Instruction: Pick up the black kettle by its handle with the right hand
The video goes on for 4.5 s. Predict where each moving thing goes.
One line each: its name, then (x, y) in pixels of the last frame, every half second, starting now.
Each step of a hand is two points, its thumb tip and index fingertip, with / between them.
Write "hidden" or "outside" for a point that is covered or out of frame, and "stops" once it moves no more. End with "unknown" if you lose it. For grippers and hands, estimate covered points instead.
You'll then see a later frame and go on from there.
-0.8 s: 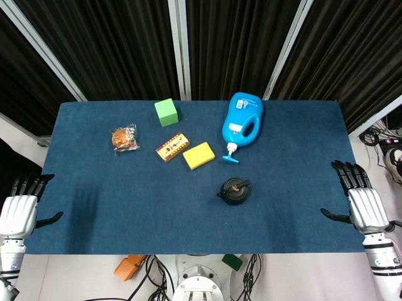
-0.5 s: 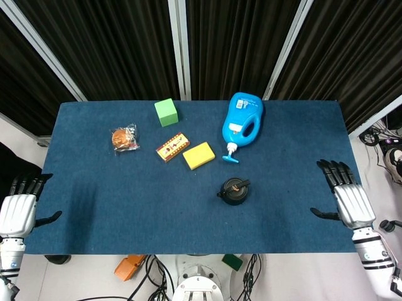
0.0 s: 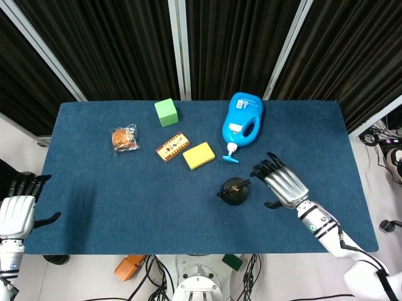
black kettle: (234, 191) (234, 191) (234, 191) (235, 191) (235, 192) (235, 191) (238, 186) (241, 183) stops
right robot hand: (265, 204)/(251, 175) (252, 205)/(237, 180) (243, 207)/(230, 185) (243, 208)/(232, 188) (242, 209)/(234, 191) (241, 206)/(234, 189) (242, 196)/(235, 182) (247, 192)/(238, 180) stops

